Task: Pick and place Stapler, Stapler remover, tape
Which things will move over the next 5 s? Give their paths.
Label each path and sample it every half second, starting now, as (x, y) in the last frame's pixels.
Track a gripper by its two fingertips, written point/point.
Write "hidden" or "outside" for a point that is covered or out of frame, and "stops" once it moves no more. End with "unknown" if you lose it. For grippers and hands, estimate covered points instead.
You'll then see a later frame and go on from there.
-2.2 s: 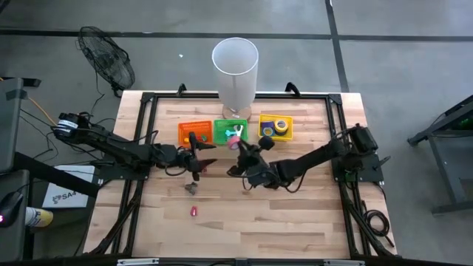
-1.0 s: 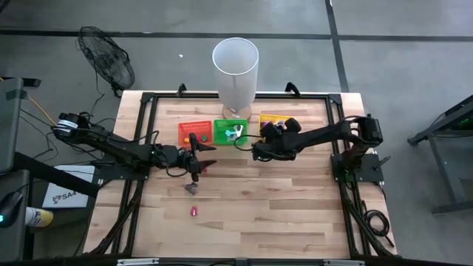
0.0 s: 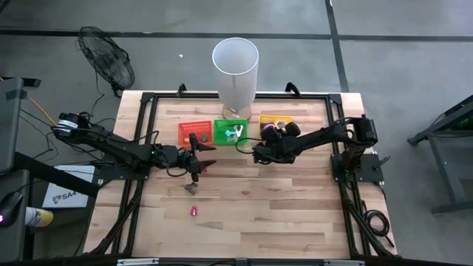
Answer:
robot's left gripper: (216, 148)/(216, 160) (216, 148)/(216, 160) (216, 149)/(216, 160) (215, 149)/(216, 160) (212, 147)/(213, 159) (212, 148)/(212, 160) (212, 148)/(212, 160) (212, 148)/(212, 160) (210, 153)/(209, 164) (201, 165)/(198, 176) (190, 173)/(183, 183)
robot's right gripper: (274, 128)/(275, 128) (275, 129)/(281, 126) (279, 130)/(287, 126) (290, 133)/(298, 128) (297, 145)/(305, 141) (286, 156)/(289, 149) (289, 155)/(291, 148) (290, 156)/(292, 148) (291, 159)/(291, 151) (291, 157)/(291, 150) (293, 141)/(297, 135)

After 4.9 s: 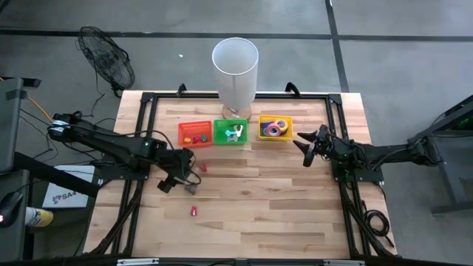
robot's left gripper: (192, 172)/(185, 182) (189, 172)/(182, 182) (190, 174)/(183, 183) (192, 174)/(184, 184) (192, 175)/(184, 185) (191, 178)/(182, 188) (190, 180)/(182, 189) (195, 181)/(188, 191) (194, 183)/(191, 188) (197, 185)/(195, 188) (212, 163)/(210, 167)
robot's right gripper: (293, 141)/(297, 135) (293, 141)/(297, 135) (293, 141)/(297, 135) (293, 141)/(297, 134) (291, 152)/(292, 144) (291, 157)/(291, 149) stops

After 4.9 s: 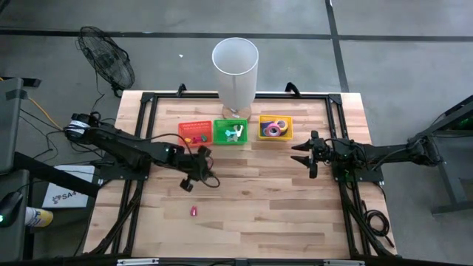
robot's left gripper: (209, 170)/(207, 174) (218, 144)/(217, 148) (222, 132)/(222, 135) (222, 129)/(222, 132) (222, 127)/(223, 135) (218, 133)/(217, 141) (203, 153)/(197, 159) (204, 159)/(197, 164) (207, 163)/(197, 169) (208, 163)/(198, 169) (204, 164)/(198, 168)

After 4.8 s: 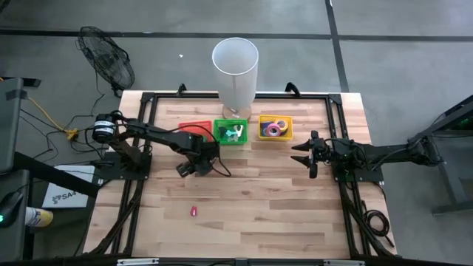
robot's left gripper: (206, 163)/(198, 169) (201, 166)/(199, 168) (196, 161)/(194, 163) (196, 142)/(195, 144) (194, 129)/(193, 132) (189, 125)/(188, 128) (188, 128)/(188, 130) (188, 126)/(188, 132) (185, 140)/(183, 145) (194, 159)/(189, 164) (198, 185)/(192, 187)

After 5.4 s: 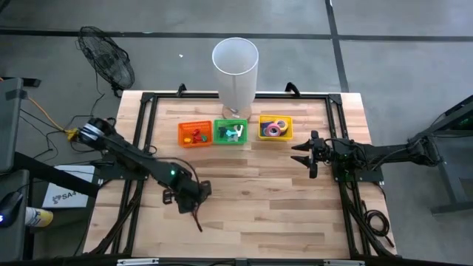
robot's left gripper: (197, 197)/(191, 199) (197, 205)/(190, 206) (200, 206)/(190, 207) (197, 210)/(189, 209) (195, 210)/(190, 210) (196, 208)/(193, 208) (199, 173)/(197, 174) (192, 141)/(190, 142) (189, 126)/(188, 129) (194, 128)/(193, 130) (190, 130)/(189, 133)

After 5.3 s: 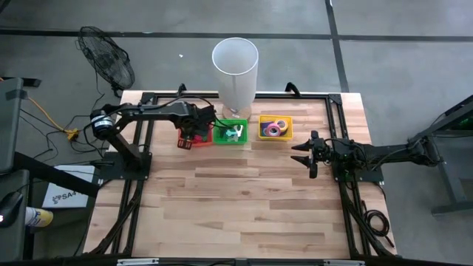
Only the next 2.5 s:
robot's left gripper: (190, 128)/(189, 133) (193, 125)/(192, 131) (199, 137)/(198, 144) (192, 147)/(192, 154) (187, 150)/(188, 157) (188, 152)/(188, 158)

